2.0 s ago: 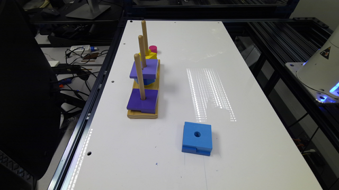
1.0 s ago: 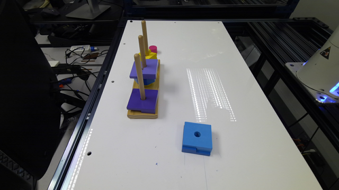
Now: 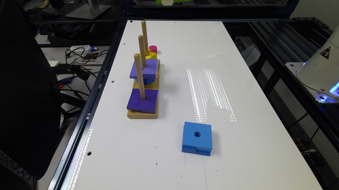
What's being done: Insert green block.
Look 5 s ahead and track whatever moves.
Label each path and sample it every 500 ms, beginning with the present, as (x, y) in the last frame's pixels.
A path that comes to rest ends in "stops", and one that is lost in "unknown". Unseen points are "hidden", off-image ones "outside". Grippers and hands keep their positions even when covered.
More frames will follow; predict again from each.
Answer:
green block: (173, 0) (163, 12) (157, 22) (153, 31) (151, 36) (151, 36) (151, 36) (150, 36) (147, 37) (143, 37) (139, 37)
gripper: (201, 75) (198, 84) (195, 90) (194, 92) (194, 93) (194, 93) (193, 93) (193, 93) (194, 96) (194, 98) (190, 103)

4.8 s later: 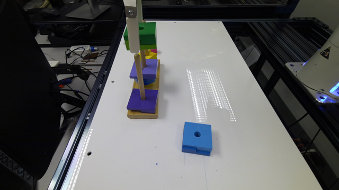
green block: (140, 36) (138, 40) (137, 44) (136, 48) stops
gripper: (191, 100) (190, 103) (189, 104) (189, 104) (189, 104) (189, 104) (189, 104) (188, 104) (187, 104) stops

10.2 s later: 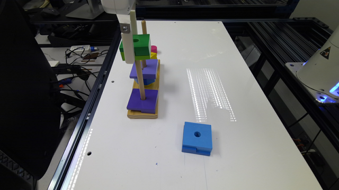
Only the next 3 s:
green block: (135, 47) (136, 51) (136, 56) (136, 60) (137, 64) (137, 65) (138, 66)

